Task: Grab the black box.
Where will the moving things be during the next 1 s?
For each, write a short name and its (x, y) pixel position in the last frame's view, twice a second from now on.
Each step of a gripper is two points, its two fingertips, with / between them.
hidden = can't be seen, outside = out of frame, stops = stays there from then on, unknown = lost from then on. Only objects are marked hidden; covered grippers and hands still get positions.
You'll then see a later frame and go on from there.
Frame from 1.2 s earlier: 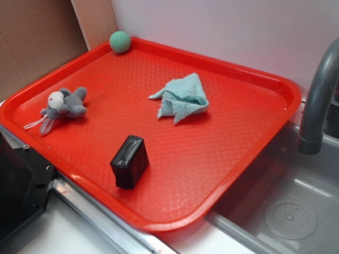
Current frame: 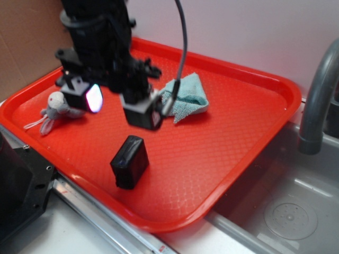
robot's right gripper: (101, 113)/(147, 125) (119, 161)/(160, 175) (133, 177)/(167, 188)

